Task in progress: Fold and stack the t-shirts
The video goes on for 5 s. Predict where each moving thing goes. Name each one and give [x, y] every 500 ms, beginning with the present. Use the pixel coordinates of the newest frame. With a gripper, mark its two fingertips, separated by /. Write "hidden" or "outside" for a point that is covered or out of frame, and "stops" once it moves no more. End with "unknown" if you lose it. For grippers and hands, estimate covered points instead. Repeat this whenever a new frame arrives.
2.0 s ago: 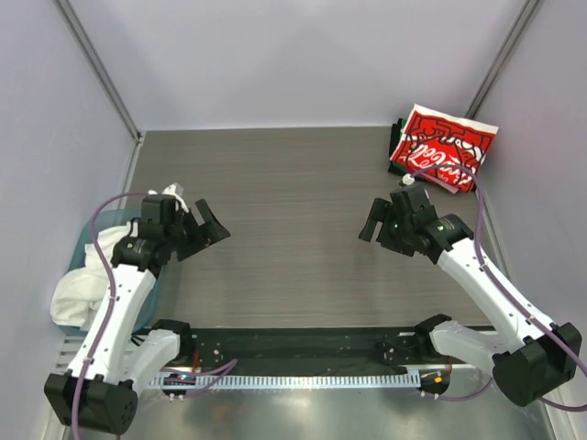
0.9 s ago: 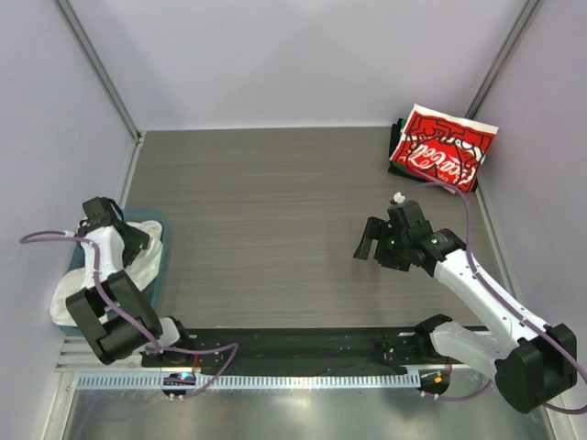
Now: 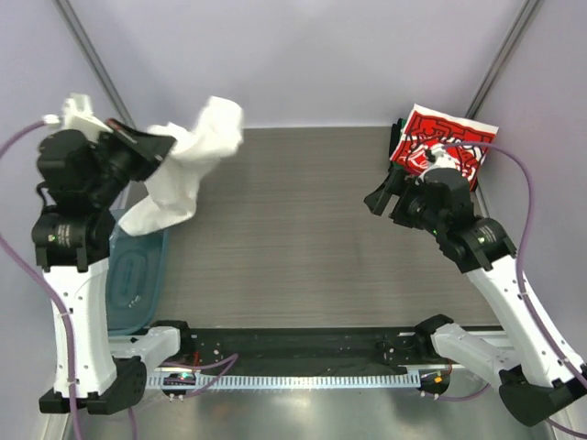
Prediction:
white t-shirt: [182, 165] [259, 240] [260, 240] [259, 240] [254, 209] [252, 168] [299, 230] [312, 272] stops
robot's left gripper: [176, 138]/[176, 138] [214, 252]/[241, 238] [203, 272]/[231, 256] [206, 269]/[228, 253] [217, 176]/[217, 175] [205, 67]/[206, 67] [304, 233]/[305, 233] [300, 295]/[337, 306] [208, 237]/[239, 223] [212, 230]/[236, 216] [205, 195]/[222, 185]
robot's right gripper: [367, 199]/[395, 208] [356, 228]/[384, 239] [322, 264]/[351, 270] [317, 262]/[344, 267] [346, 225]/[346, 225] [373, 215]/[373, 215] [410, 236]/[412, 237] [388, 232]/[417, 249] [335, 267]/[365, 275] [341, 271]/[359, 274] [346, 267]/[364, 270]

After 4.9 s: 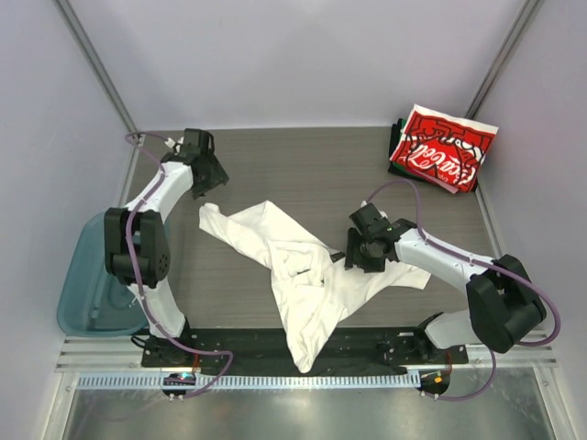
white t-shirt: [312, 273] [312, 273] [310, 270] [299, 246] [296, 235] [297, 234] [297, 234] [297, 234] [296, 232] [289, 217] [320, 223]
robot's left gripper: [206, 194]/[223, 183] [206, 212]/[221, 204] [209, 205]/[209, 205] [183, 214]/[183, 214] [190, 245]/[190, 245] [189, 243]/[189, 243] [189, 243]/[189, 243] [189, 243]/[189, 243] [188, 242]/[188, 242] [162, 196]/[162, 196] [131, 163]/[131, 163]
robot's right gripper: [347, 267]/[364, 270] [346, 269]/[363, 272] [349, 270]/[364, 273] [327, 211]/[338, 214] [296, 215]/[311, 214] [294, 252]/[307, 249] [294, 250]/[303, 248] [302, 249]/[302, 249] [323, 220]/[323, 220] [376, 186]/[376, 186] [496, 159]/[496, 159]

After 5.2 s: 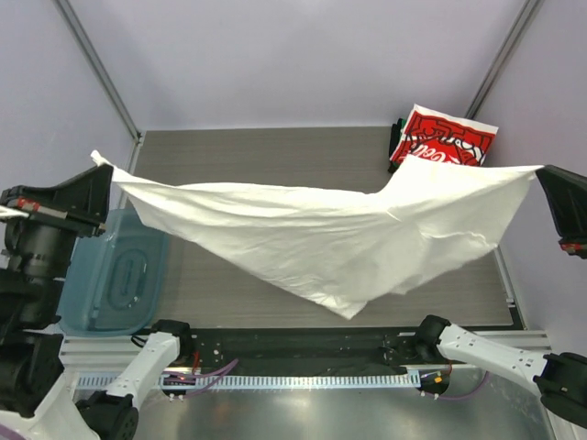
white t-shirt: [341, 230] [325, 257] [301, 242] [291, 234] [297, 217] stops
robot's left gripper: [109, 160]/[109, 160] [62, 152]/[62, 152] [187, 137]/[187, 136] [195, 192]/[213, 175] [203, 234]/[221, 220] [188, 253]/[207, 239] [177, 256]/[194, 242] [230, 229]/[247, 213] [281, 188]/[276, 171] [259, 171]/[233, 154] [256, 169]/[231, 150]
robot's right gripper: [539, 161]/[539, 161] outside [385, 66]/[385, 66] [347, 148]/[378, 139] [340, 211]/[369, 212] [345, 242]/[373, 249] [372, 244]/[400, 256] [381, 240]/[409, 254] [352, 256]/[381, 268] [337, 281]/[367, 290] [346, 301]/[377, 312]

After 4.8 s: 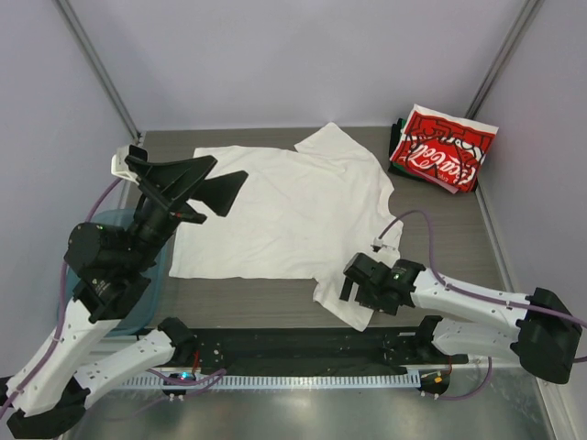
white t-shirt: [297, 217] [297, 217] [297, 217] [296, 213] [299, 216] [301, 218] [301, 218] [301, 218] [300, 219] [298, 212] [297, 202]
robot's left gripper: [247, 170]/[219, 154] [260, 170]/[237, 151] [256, 199]/[256, 175] [211, 288]/[236, 265] [191, 303]/[211, 277] [194, 300]/[200, 293] [187, 300]/[199, 286] [196, 286]/[196, 286] [190, 277]/[190, 276] [189, 253]/[189, 253] [184, 235]/[184, 235]
robot's right gripper: [345, 298]/[376, 308] [347, 309]/[375, 319] [359, 312]/[359, 312] [378, 288]/[378, 288] [400, 281]/[400, 281] [402, 278]/[402, 278] [402, 279]/[402, 279] [400, 280]/[400, 280] [389, 280]/[389, 280] [378, 248]/[379, 248] [381, 206]/[381, 206]

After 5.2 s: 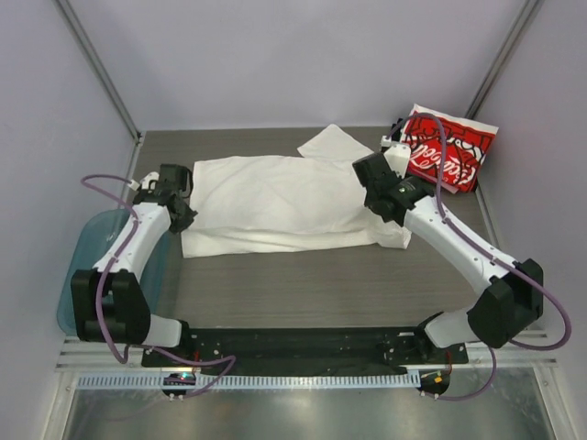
white t-shirt: [297, 199] [300, 196] [301, 195] [301, 195] [301, 195] [302, 196] [311, 202] [318, 224] stops
robot's left gripper: [184, 227]/[184, 227] [189, 215]/[189, 215] [179, 203]/[199, 186] [183, 262]/[202, 242] [189, 254]/[203, 236] [196, 239]/[196, 239] [196, 246]/[196, 246] [197, 277]/[210, 258] [190, 202]/[208, 186] [203, 188]/[218, 180] [212, 184]/[212, 184]
robot's right gripper: [382, 199]/[382, 199] [381, 181]/[381, 181] [369, 157]/[394, 162] [390, 233]/[410, 244] [391, 233]/[407, 245] [401, 234]/[401, 234] [426, 237]/[426, 237] [424, 245]/[442, 271] [409, 231]/[430, 254] [396, 233]/[419, 253] [392, 236]/[416, 255]

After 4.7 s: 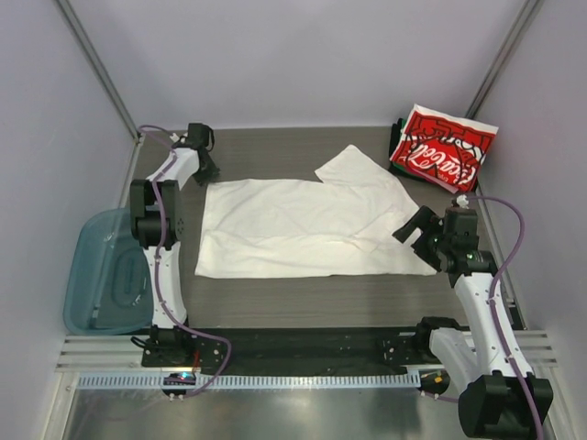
white t-shirt: [318, 225] [318, 225] [317, 225] [317, 225] [317, 225] [317, 224] [316, 224] [315, 225] [312, 229] [310, 236] [311, 240]
robot's left gripper: [209, 184]/[214, 181] [204, 181]/[204, 181] [204, 179]/[204, 179] [209, 182]/[209, 182] [215, 188]/[215, 188] [210, 188]/[210, 188] [207, 188]/[207, 188] [204, 184]/[204, 184] [206, 192]/[206, 192] [202, 198]/[202, 198] [198, 211]/[198, 211]
robot's right gripper: [395, 234]/[419, 253] [388, 224]/[414, 242] [356, 159]/[383, 169] [341, 142]/[366, 147] [339, 144]/[359, 145] [345, 146]/[346, 146] [349, 149]/[350, 149] [362, 148]/[362, 148] [380, 170]/[381, 170] [394, 192]/[394, 192] [403, 212]/[403, 212]

